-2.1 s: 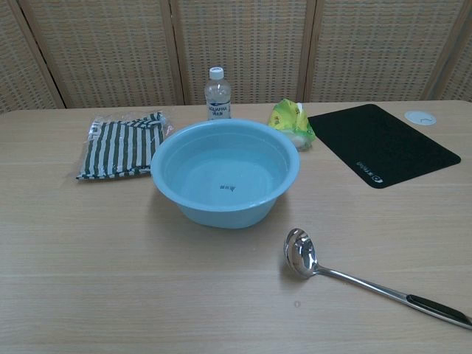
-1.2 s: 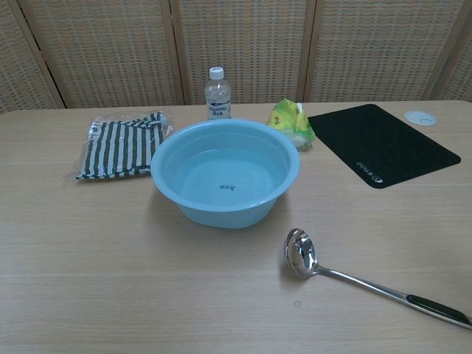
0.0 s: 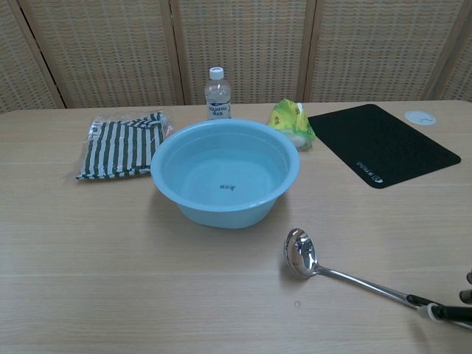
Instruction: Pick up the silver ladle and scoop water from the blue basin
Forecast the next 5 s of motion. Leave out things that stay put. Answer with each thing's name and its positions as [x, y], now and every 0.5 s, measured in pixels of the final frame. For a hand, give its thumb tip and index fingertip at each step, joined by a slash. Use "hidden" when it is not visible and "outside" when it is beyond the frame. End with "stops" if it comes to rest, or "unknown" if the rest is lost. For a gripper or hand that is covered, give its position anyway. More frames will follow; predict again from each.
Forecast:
silver ladle: [369, 282] [367, 278] [362, 263] [359, 261] stops
right robot hand: [471, 350]/[418, 311] [471, 341]/[435, 302] [471, 306]/[436, 262] [471, 267]/[426, 222] [464, 236]/[421, 193] [426, 258]/[397, 225] [407, 262]/[389, 233] [410, 261]/[397, 234] [405, 256]/[396, 237] [414, 259]/[400, 244] [408, 261]/[401, 247]

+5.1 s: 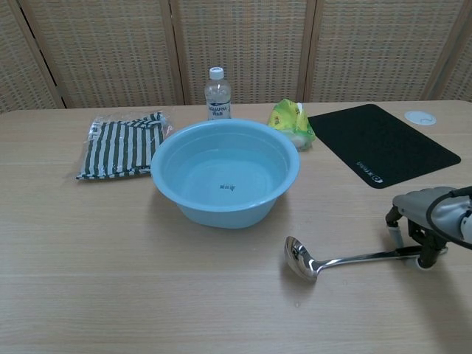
silver ladle: [358, 258] [365, 261] [373, 250] [385, 209] [377, 151] [318, 115] [265, 124] [255, 123] [260, 125] [267, 151] [267, 159]
right robot hand: [407, 261]/[401, 247] [413, 261]/[408, 249] [431, 241]/[425, 229] [457, 195]/[449, 181] [450, 133]/[444, 120] [377, 93]/[373, 83] [308, 101]/[304, 90] [296, 96]/[290, 86] [299, 96]/[288, 86] [298, 120]/[288, 112] [298, 129]/[290, 120]

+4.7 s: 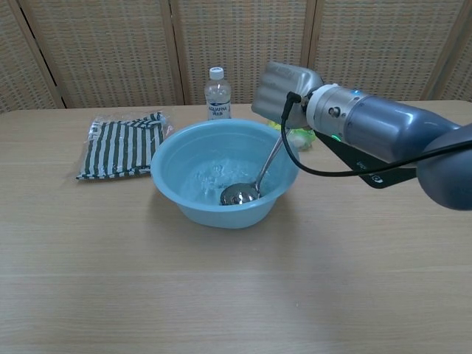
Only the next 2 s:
silver ladle: [266, 164] [268, 155] [268, 131] [266, 116] [265, 108]
right robot hand: [294, 131]/[284, 124] [301, 126]/[295, 117] [306, 108]/[302, 98] [305, 92]/[302, 81] [305, 83]/[302, 72]

